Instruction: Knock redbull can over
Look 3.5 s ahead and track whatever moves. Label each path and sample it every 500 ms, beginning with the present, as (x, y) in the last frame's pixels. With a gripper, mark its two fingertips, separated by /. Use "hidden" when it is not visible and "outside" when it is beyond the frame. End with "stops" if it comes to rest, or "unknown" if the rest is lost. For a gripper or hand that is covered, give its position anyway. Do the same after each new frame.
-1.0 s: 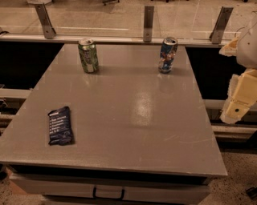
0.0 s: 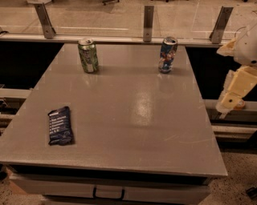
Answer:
blue and silver Red Bull can: (168, 55) (168, 55) (168, 55) (168, 55) (168, 55) (159, 64) (151, 73) (145, 79)
robot gripper: (221, 109)/(218, 52) (209, 95)/(212, 48) (199, 84)/(206, 44) (187, 79)/(192, 44) (174, 74)/(178, 43) (174, 76)/(172, 43) (173, 77)/(166, 44) (173, 78)/(162, 44)

